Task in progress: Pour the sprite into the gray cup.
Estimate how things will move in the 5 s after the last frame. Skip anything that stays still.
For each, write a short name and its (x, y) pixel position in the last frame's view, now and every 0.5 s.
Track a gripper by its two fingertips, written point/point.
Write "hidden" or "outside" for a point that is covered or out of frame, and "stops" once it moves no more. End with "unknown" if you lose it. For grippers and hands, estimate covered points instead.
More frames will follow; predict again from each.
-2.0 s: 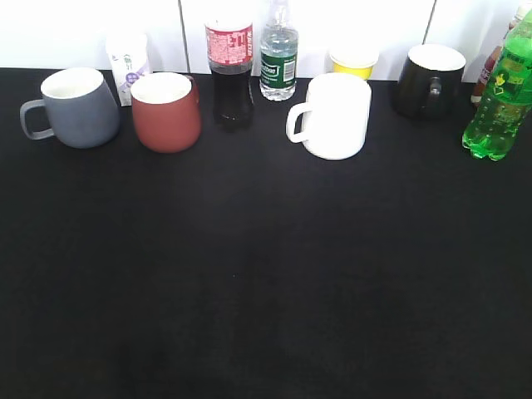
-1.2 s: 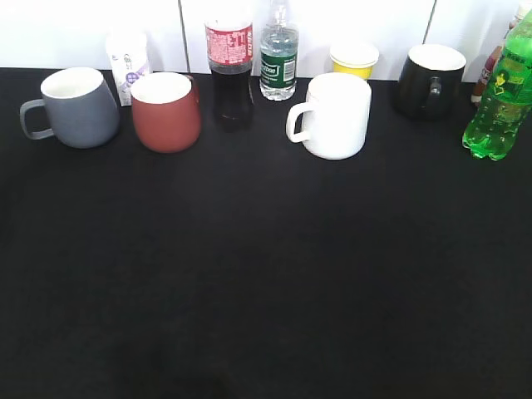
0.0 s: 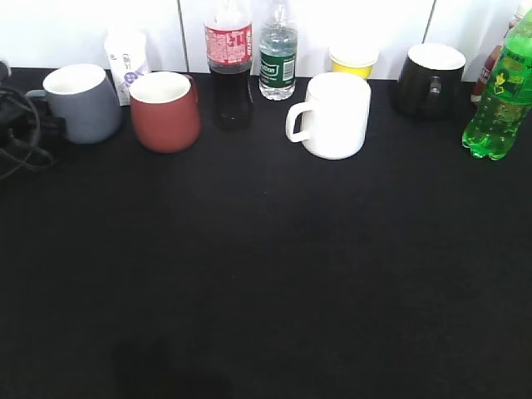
gray mug: (78, 104) (65, 102) (52, 100) (71, 109) (76, 113) (112, 134) (161, 170) (184, 195) (186, 201) stops
green Sprite bottle: (505, 90) (505, 90) (505, 90) (505, 90) (507, 89) (465, 72) (371, 73) (310, 87) (303, 88) (301, 85) (300, 81)
robot's left gripper: (27, 104)/(54, 107) (17, 100)/(23, 101) (5, 86)/(11, 88) (32, 90)/(38, 92) (32, 90)/(38, 92) (53, 100)/(59, 103) (145, 134)/(150, 137) (159, 144)/(163, 148) (165, 146)/(169, 151) stops
robot's right gripper: outside outside outside outside (484, 107)/outside (484, 96)/(518, 91) (320, 114)/(344, 80) (329, 109)/(340, 68) (332, 71)/(340, 28) (332, 59)/(337, 16) (332, 57)/(336, 14)

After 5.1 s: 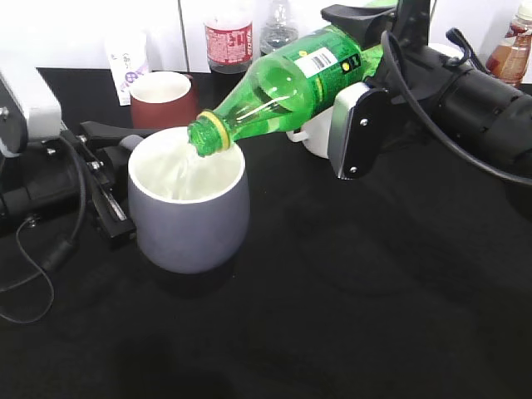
gray mug: (187, 199) (151, 166) (115, 134) (80, 101) (76, 106) stops
green Sprite bottle: (299, 81) (364, 66) (429, 52) (494, 38) (511, 52) (521, 80) (505, 89) stops
robot's left gripper: (165, 144)/(169, 148) (163, 141)/(167, 145) outside (41, 91)/(46, 92) (21, 110)/(44, 113) outside/(18, 85) (1, 82)/(30, 90) outside outside outside outside
robot's right gripper: (331, 57)/(336, 14) (325, 51)/(357, 19) (375, 47)/(409, 43) (474, 35)/(509, 35) (492, 35)/(527, 36) (494, 95)/(524, 96) (482, 114)/(529, 114) outside outside outside outside

